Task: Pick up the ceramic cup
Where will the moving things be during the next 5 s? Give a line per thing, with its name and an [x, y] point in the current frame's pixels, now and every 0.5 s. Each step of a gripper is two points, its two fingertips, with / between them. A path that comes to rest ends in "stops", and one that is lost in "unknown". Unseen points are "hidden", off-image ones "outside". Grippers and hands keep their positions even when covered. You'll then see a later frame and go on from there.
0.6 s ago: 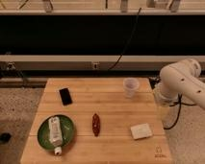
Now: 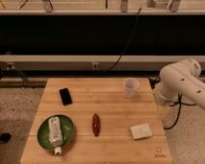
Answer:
robot's right gripper: [156, 117]/[150, 94] [156, 117]/[150, 94] [156, 117]/[150, 94] [152, 110]/[144, 89] [148, 107]/[139, 86] [144, 105]/[134, 85] [141, 104]/[131, 85] [138, 102]/[128, 84] [136, 102]/[126, 84] [135, 103]/[125, 86] [135, 104]/[125, 87]

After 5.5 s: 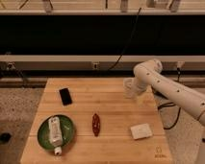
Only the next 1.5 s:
robot's right gripper: [135, 104]/[125, 88] [134, 103]/[125, 90] [132, 101]/[126, 91] [130, 96]/[129, 95]

